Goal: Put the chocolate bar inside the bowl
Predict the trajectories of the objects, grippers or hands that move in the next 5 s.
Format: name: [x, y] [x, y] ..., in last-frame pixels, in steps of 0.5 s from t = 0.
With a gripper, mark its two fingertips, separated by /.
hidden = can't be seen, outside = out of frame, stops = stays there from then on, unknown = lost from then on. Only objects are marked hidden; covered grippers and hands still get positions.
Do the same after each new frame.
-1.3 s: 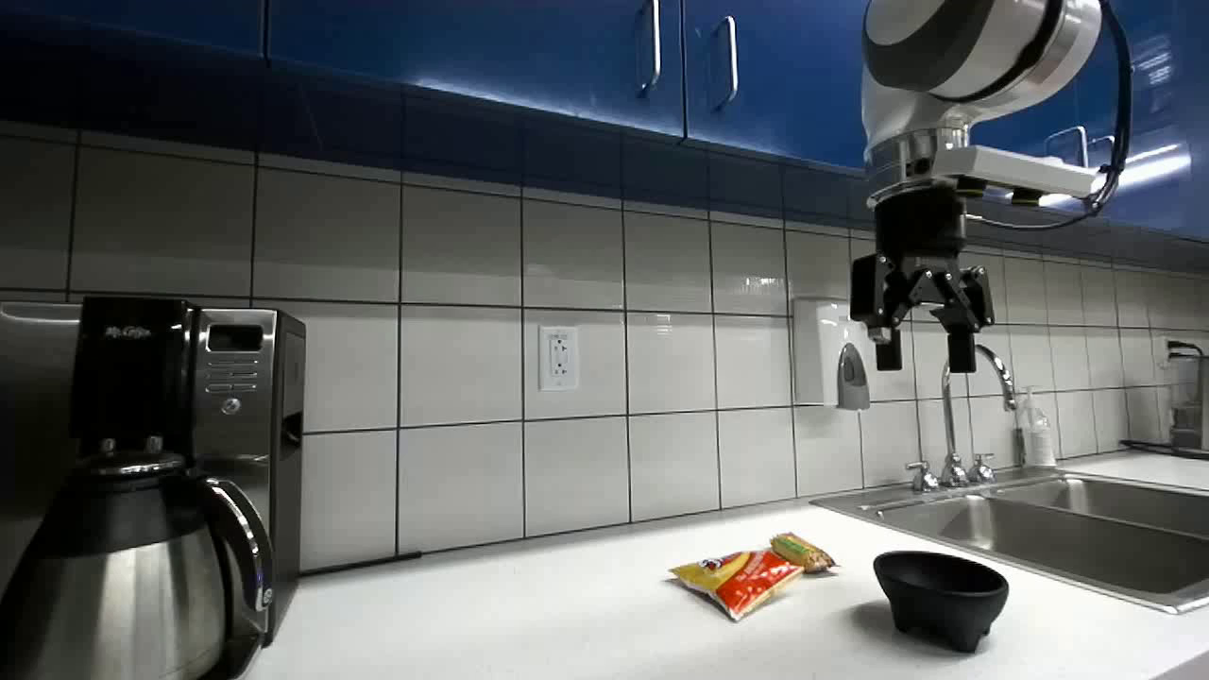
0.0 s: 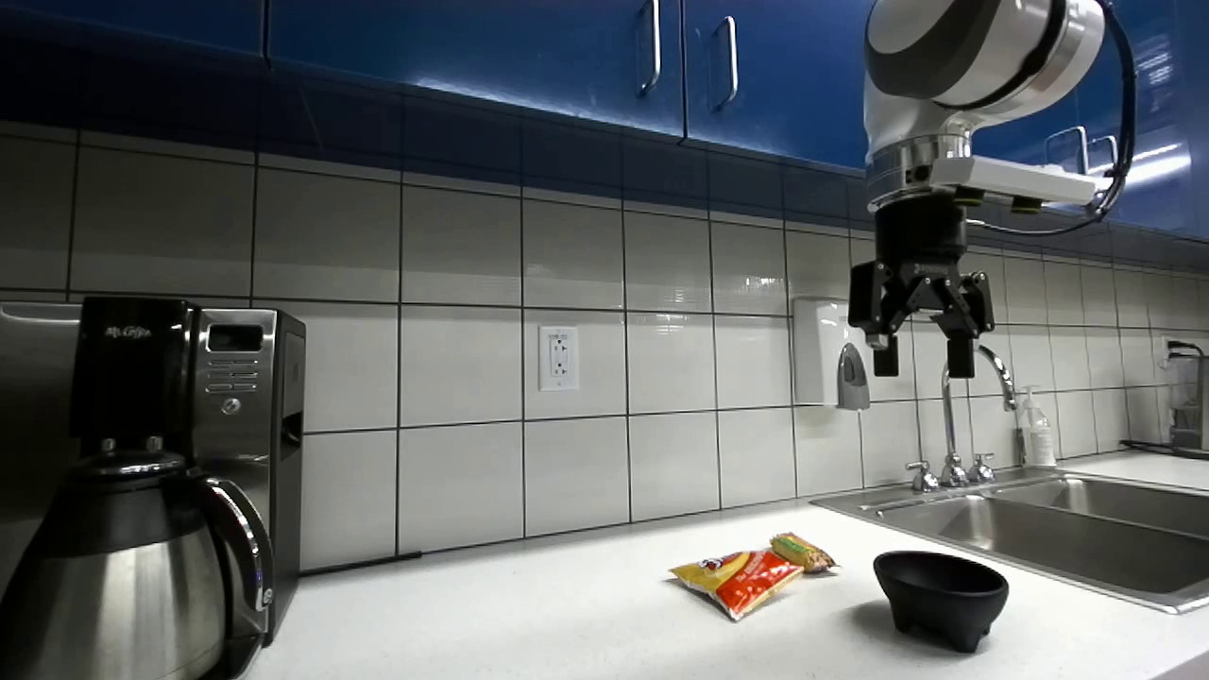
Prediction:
gripper: [955, 377]/[891, 377] [945, 394]/[876, 397] [939, 433]/[871, 437] [903, 453]/[840, 457] [868, 462]/[808, 468] [853, 481]/[796, 488] [854, 500]/[797, 508] [844, 519]/[788, 528] [837, 530]/[782, 540] [831, 541]/[777, 551] [816, 553]/[790, 557]

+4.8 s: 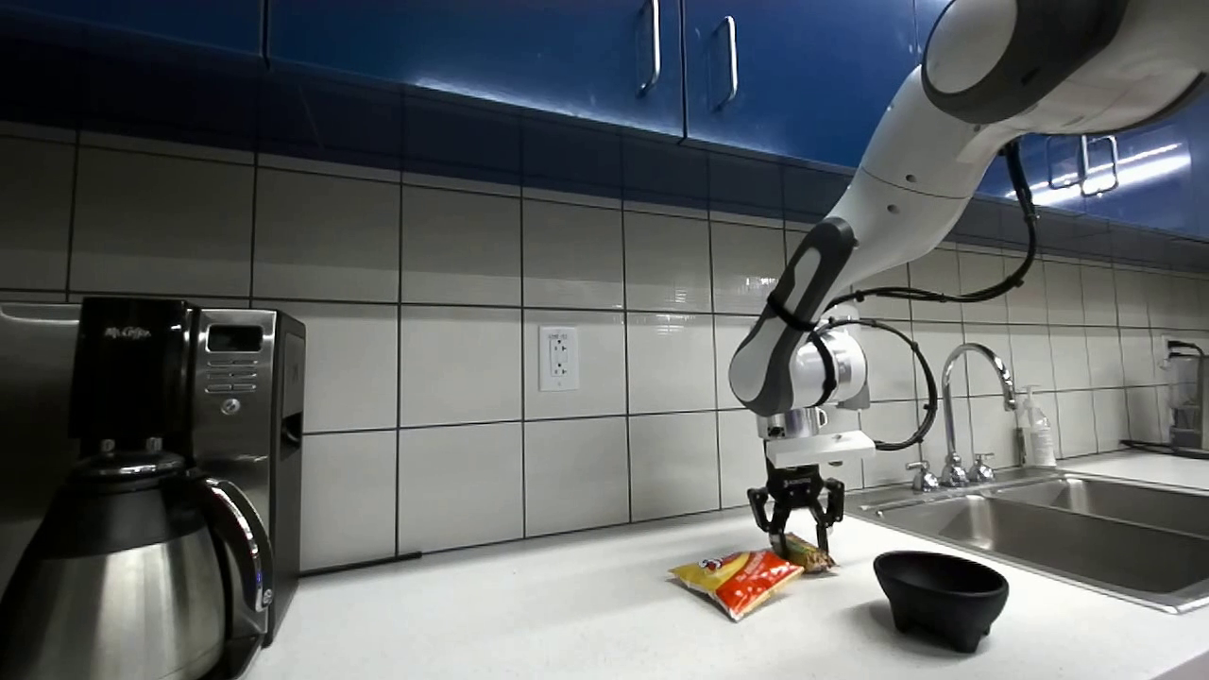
green and orange wrapped chocolate bar: [803, 553] [805, 553] [796, 530] [798, 512] [819, 504] [845, 504] [874, 518] [904, 533] [924, 548] [920, 562] [918, 567]
gripper: [823, 550]/[784, 557] [815, 552]/[790, 557] [805, 533]/[781, 537] [806, 512]/[781, 514] [826, 507]/[800, 510] [856, 504]/[828, 506] [895, 521]/[865, 523] [924, 536]/[893, 539] [941, 545]/[904, 549] [957, 531]/[888, 539] [944, 500]/[876, 507]

